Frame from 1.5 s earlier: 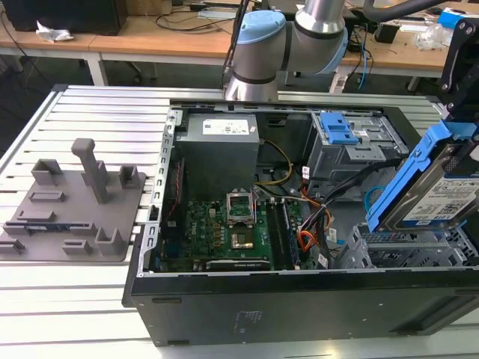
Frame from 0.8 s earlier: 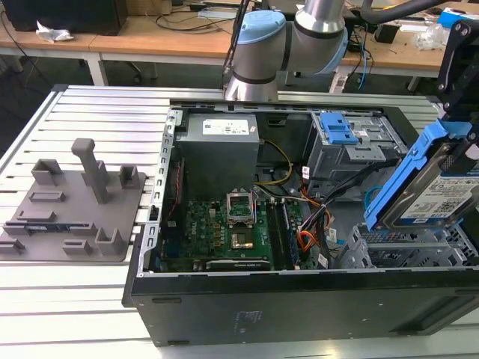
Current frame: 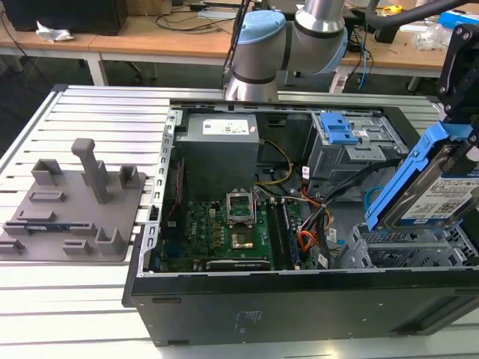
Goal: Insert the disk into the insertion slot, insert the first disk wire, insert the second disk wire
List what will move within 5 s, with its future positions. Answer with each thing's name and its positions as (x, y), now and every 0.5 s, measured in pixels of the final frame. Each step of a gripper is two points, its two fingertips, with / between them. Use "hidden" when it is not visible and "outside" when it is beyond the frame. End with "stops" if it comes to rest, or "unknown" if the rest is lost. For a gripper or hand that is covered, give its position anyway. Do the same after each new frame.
hard drive in blue caddy: (433, 185) (432, 186) (430, 188) (428, 191) (425, 194) (423, 199) (419, 204) (414, 209) (410, 215) (403, 227) (394, 242)
gripper: (437, 147)/(450, 167) (436, 148)/(449, 168) (434, 151)/(447, 171) (431, 154)/(444, 174) (428, 158)/(441, 178) (425, 162)/(438, 182) (421, 168)/(433, 188) (416, 175)/(428, 195) (411, 182)/(422, 201) (405, 183)/(421, 212) (404, 177)/(424, 216)

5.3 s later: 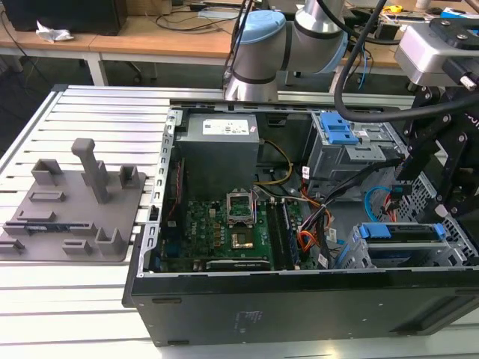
gripper: (404, 178)/(424, 216) (404, 178)/(424, 216) (404, 178)/(424, 216) (406, 183)/(428, 221) (413, 191)/(435, 228) (409, 187)/(430, 216) (405, 181)/(415, 194) (406, 172)/(416, 184) (411, 170)/(421, 181) (412, 166)/(422, 176) (408, 164)/(417, 173)

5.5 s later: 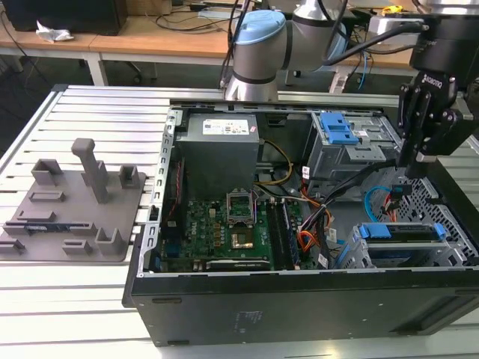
gripper: (405, 165)/(413, 174) (404, 162)/(412, 172) (403, 167)/(411, 176) (399, 175)/(407, 184) (401, 179)/(409, 188) (397, 184)/(405, 193) (396, 182)/(404, 189) stops

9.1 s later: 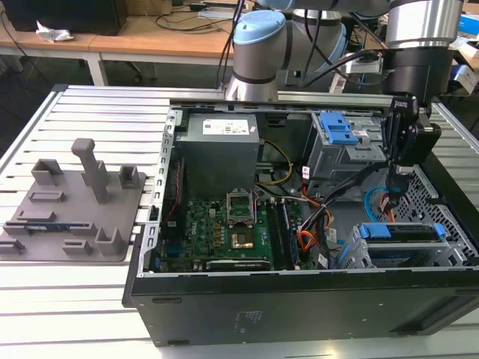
gripper: (395, 186)/(396, 188) (403, 187)/(405, 188) (406, 187)/(408, 189) (406, 188)/(408, 189) (406, 188)/(408, 189) (404, 186)/(410, 191) (404, 184)/(409, 189) (401, 183)/(407, 187) (402, 181)/(409, 185) (397, 178)/(404, 182) (396, 178)/(403, 182)

